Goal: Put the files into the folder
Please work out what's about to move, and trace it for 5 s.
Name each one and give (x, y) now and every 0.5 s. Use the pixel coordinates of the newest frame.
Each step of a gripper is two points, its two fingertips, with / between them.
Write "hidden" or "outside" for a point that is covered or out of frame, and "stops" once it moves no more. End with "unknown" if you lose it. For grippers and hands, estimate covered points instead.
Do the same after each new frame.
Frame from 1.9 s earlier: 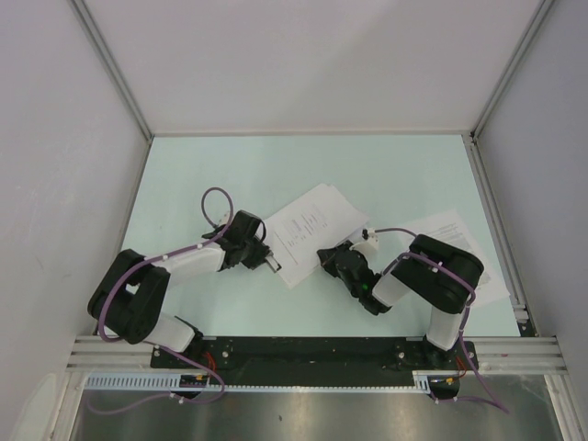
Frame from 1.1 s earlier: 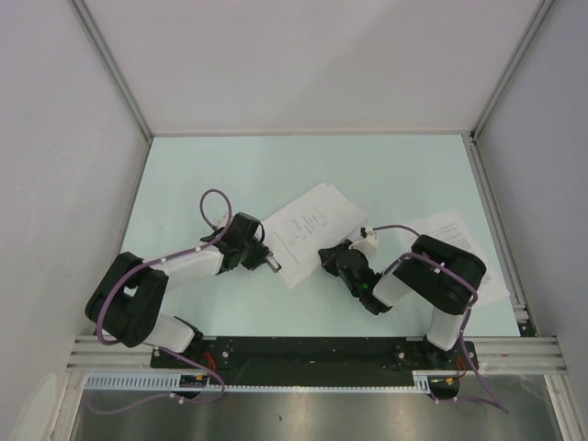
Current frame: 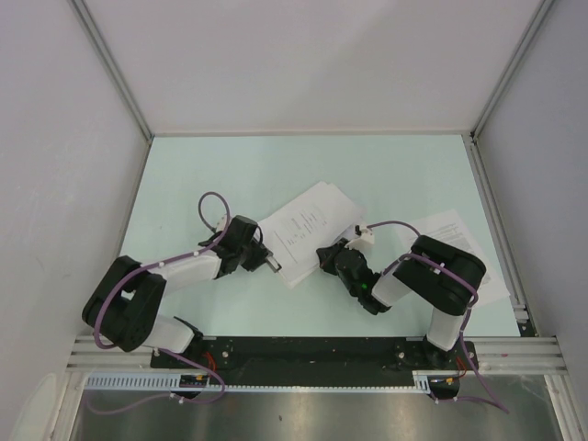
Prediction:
robot's left gripper: (265, 260)/(269, 255) (265, 260)/(269, 255) (265, 260)/(269, 255) (265, 260)/(269, 255) (264, 260)/(269, 255) (265, 260)/(269, 255) (264, 261)/(268, 257) (264, 262)/(268, 257) (263, 262)/(268, 257) (263, 263)/(267, 258) (262, 265)/(262, 265)

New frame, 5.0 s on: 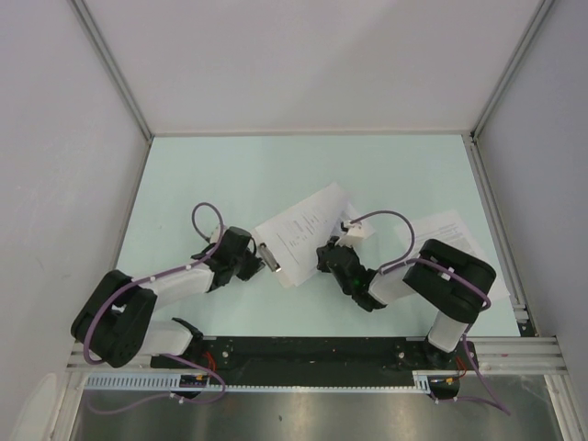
clipboard folder with metal clip: (313, 233) (311, 234) (311, 234) (311, 234) (311, 234) (308, 235) (303, 240) stops
robot's left gripper: (262, 265)/(262, 265) (240, 276)/(260, 259) (239, 269)/(263, 254) (245, 265)/(269, 252) (250, 264)/(270, 255) (256, 258)/(265, 253) (252, 259)/(258, 256) (251, 261)/(257, 259) stops
robot's right gripper: (319, 249)/(319, 249) (313, 251)/(315, 251) (319, 248)/(344, 253) (351, 206)/(377, 210) (346, 198)/(362, 198) (344, 200)/(359, 201) (339, 203)/(354, 203) (332, 204)/(356, 204) (288, 220)/(295, 219) (274, 239)/(277, 239) (266, 241)/(268, 241)

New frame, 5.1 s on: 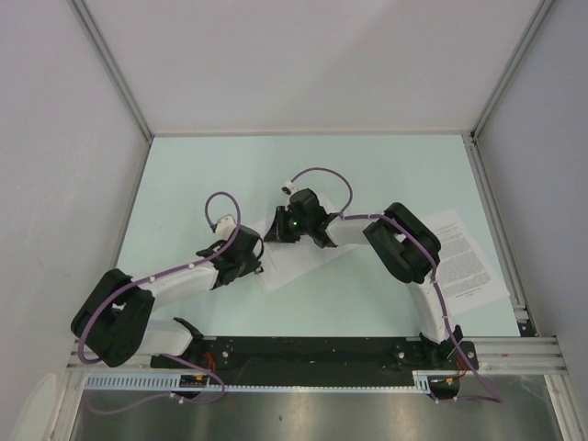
white sheet with dense paragraphs: (452, 261) (452, 261) (452, 261) (452, 261) (452, 261) (451, 261) (449, 262) (449, 262) (448, 262) (422, 229) (423, 228)
robot's left gripper: (249, 263)/(254, 261) (236, 265)/(255, 257) (263, 236)/(287, 233) (304, 247)/(326, 252) (306, 245)/(328, 251) (323, 240)/(345, 245) (342, 251)/(361, 258) (339, 248)/(358, 256) (337, 251)/(356, 258) (332, 247)/(352, 252) (370, 229)/(388, 229)
robot's right gripper: (266, 241)/(268, 241) (264, 241)/(268, 241) (334, 192)/(360, 202) (429, 250)/(450, 271) (425, 238)/(444, 259) (387, 198)/(405, 219) (476, 267)/(485, 298) (478, 276)/(484, 308) (473, 277)/(480, 308) (409, 242)/(422, 268) (444, 217)/(466, 238)

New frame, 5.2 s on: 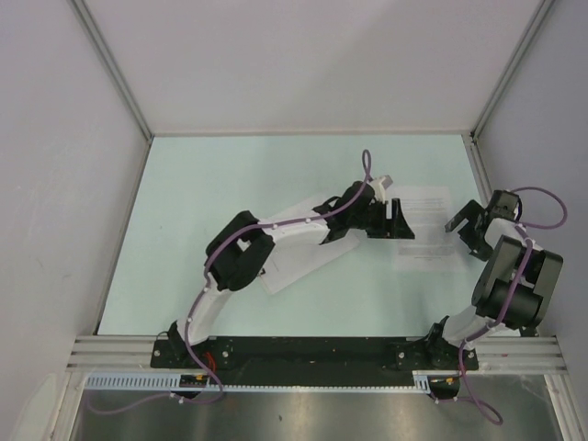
white sheet with dense paragraphs: (424, 228) (419, 226) (402, 222) (401, 220) (400, 218) (396, 216) (391, 213) stops
robot's left gripper: (396, 235)/(413, 235) (398, 244)/(415, 240) (392, 232)/(411, 232) (382, 232)/(401, 229) (381, 233)/(399, 228) (380, 232)/(397, 227) (379, 232)/(396, 227) (378, 232)/(395, 227) (376, 232)/(393, 227) (374, 231)/(391, 228) (372, 231)/(389, 229)
robot's right gripper: (449, 231)/(472, 251) (440, 227)/(463, 245) (428, 220)/(447, 239) (417, 229)/(441, 244) (404, 225)/(426, 239) (402, 217)/(417, 234) (405, 211)/(418, 225) (404, 201)/(417, 212) (401, 208)/(410, 217) (401, 205)/(410, 214) (405, 204)/(407, 206)

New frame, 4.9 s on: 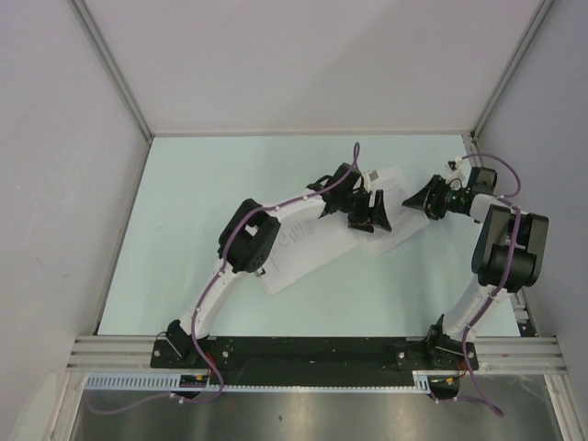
white sheet with dense paragraphs: (389, 211) (383, 208) (392, 163) (329, 210) (320, 239) (321, 247) (322, 242) (324, 233) (312, 221) (316, 223) (319, 226)
robot's left gripper: (372, 231)/(389, 229) (368, 218)/(389, 217) (258, 200)/(284, 195) (246, 228)/(267, 221) (300, 244)/(320, 241) (305, 246)/(319, 244) (306, 246)/(319, 245) (284, 238)/(309, 237) (239, 262)/(263, 248) (244, 263)/(261, 252) (247, 264)/(260, 255)
robot's right gripper: (403, 204)/(409, 209) (408, 203)/(408, 203) (378, 149)/(378, 149) (335, 219)/(335, 219) (338, 253)/(338, 253) (327, 261)/(333, 264) (330, 246)/(340, 252) (339, 235)/(339, 235) (329, 209)/(329, 209) (328, 230)/(328, 230) (332, 232)/(332, 232)

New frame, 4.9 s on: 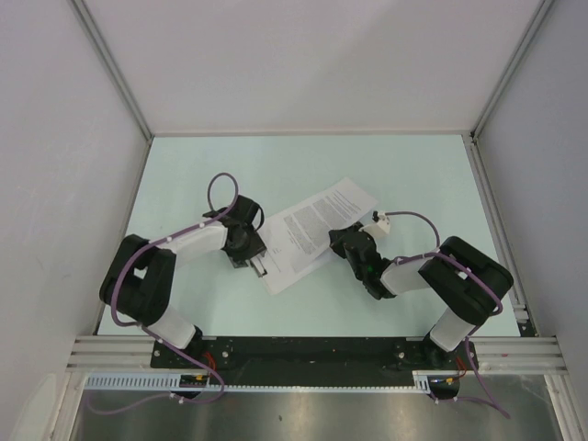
white sheet with dense paragraphs: (319, 225) (319, 227) (316, 229) (312, 230) (306, 233) (304, 238) (305, 236) (308, 233) (317, 224) (320, 225) (320, 228)
robot's right gripper: (332, 232)/(332, 232) (333, 234)/(333, 234) (330, 239)/(330, 239) (323, 243)/(323, 243) (317, 248)/(317, 248) (314, 255)/(314, 255) (315, 254)/(315, 254) (319, 250)/(319, 250) (323, 240)/(323, 240) (328, 238)/(328, 238) (327, 244)/(327, 244)

